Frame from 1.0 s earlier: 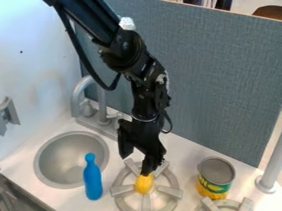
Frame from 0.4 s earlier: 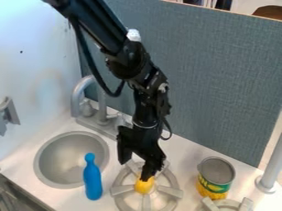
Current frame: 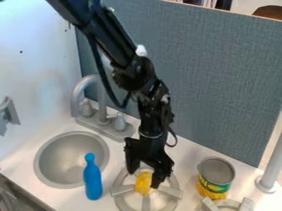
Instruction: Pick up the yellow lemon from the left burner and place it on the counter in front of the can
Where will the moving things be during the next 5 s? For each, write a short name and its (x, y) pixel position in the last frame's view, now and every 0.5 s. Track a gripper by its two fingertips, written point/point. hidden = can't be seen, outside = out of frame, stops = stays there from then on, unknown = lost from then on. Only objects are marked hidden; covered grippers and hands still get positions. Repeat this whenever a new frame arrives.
yellow lemon: (144, 182) (144, 182) (144, 182) (151, 181) (161, 190) (170, 209) hidden hidden hidden hidden hidden
black robot gripper: (131, 174)/(155, 188) (131, 176)/(154, 190) (133, 179)/(152, 191) (141, 177)/(158, 192) (150, 186)/(167, 199) (159, 207)/(177, 209) (159, 209)/(177, 209) (160, 209)/(179, 209) (158, 209)/(183, 209) (162, 204)/(186, 209) (187, 193)/(212, 209)

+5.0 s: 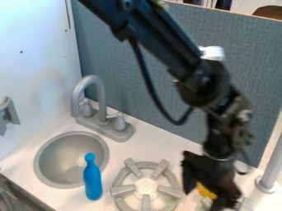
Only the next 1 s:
black robot gripper: (187, 193)/(212, 209) (202, 202)/(233, 209) (203, 204)/(235, 209)

